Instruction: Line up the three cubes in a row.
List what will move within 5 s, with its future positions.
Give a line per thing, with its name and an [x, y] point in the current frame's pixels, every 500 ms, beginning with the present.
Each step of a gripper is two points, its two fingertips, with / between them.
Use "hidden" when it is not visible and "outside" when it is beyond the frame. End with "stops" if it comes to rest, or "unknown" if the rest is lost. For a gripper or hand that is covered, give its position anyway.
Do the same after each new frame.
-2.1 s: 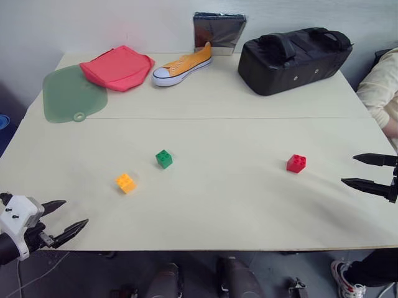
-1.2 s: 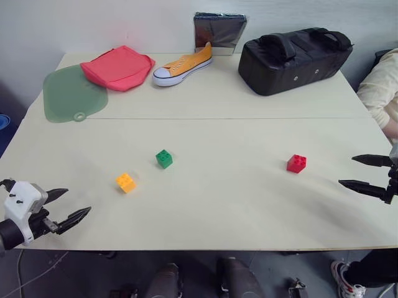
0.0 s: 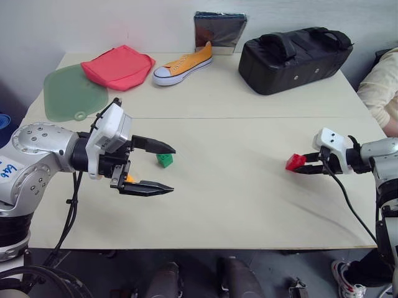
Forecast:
red toy brick: [295, 163] [282, 193] [262, 213] [256, 217] [256, 218] [258, 219] stops
green toy brick: [164, 159] [165, 158] [166, 158] [165, 158] [165, 158] [167, 158] [167, 157] [168, 155] [170, 152] [179, 169] [196, 204]
left gripper: [176, 152]/[174, 189] [181, 174]/[175, 212] [187, 182]/[177, 221] [177, 181]/[172, 218] [146, 181]/[153, 212] [88, 188]/[108, 210] [121, 154]/[136, 178] [142, 151]/[153, 169] [163, 148]/[169, 161] [180, 165]/[183, 177] [198, 199]/[197, 213]
right gripper: [297, 157]/[292, 170] [284, 186]/[280, 202] [260, 205]/[260, 222] [259, 198]/[261, 223] [262, 178]/[267, 213] [258, 147]/[263, 183] [253, 147]/[255, 181] [251, 152]/[253, 187] [250, 157]/[250, 193] [255, 174]/[258, 210] [262, 194]/[269, 234]

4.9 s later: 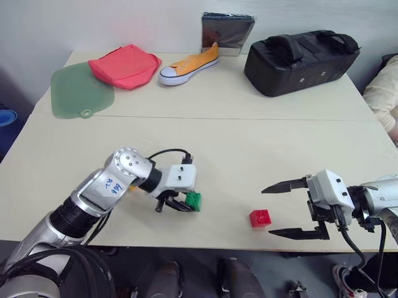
green toy brick: [193, 202] [206, 215] [214, 219] [215, 220] [215, 219] [217, 220] [220, 217] [221, 214] [222, 220] stops
left gripper: [196, 197]/[194, 210] [209, 210]/[207, 223] [217, 214]/[214, 228] [220, 214]/[216, 232] [220, 213]/[218, 232] [221, 213]/[220, 228] [224, 211]/[224, 225] [225, 207]/[225, 223] [219, 198]/[220, 227] [179, 160]/[183, 188] [90, 189]/[108, 212]
right gripper: [261, 192]/[268, 232] [263, 201]/[272, 242] [264, 199]/[272, 241] [262, 195]/[269, 236] [260, 190]/[266, 230] [259, 190]/[265, 230] [259, 191]/[264, 230] [259, 190]/[264, 230] [258, 186]/[264, 226] [255, 171]/[261, 209] [248, 159]/[255, 195]

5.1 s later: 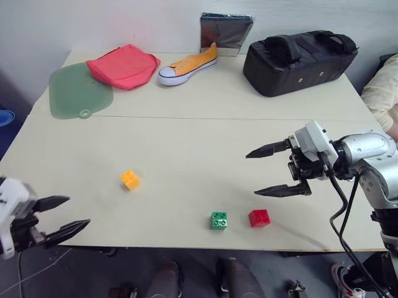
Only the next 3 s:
yellow toy brick: [130, 180] [129, 181] [126, 181] [136, 185] [148, 191] [158, 203] [169, 214]
left gripper: [70, 198]/[91, 220] [101, 165]/[119, 184] [128, 166]/[142, 185] [145, 176]/[151, 192] [161, 186]/[162, 200] [172, 199]/[171, 213] [182, 211]/[180, 225]
right gripper: [246, 157]/[254, 192] [243, 158]/[250, 194] [241, 158]/[246, 194] [245, 167]/[251, 203] [249, 176]/[256, 213] [254, 184]/[261, 222] [258, 191]/[266, 231]

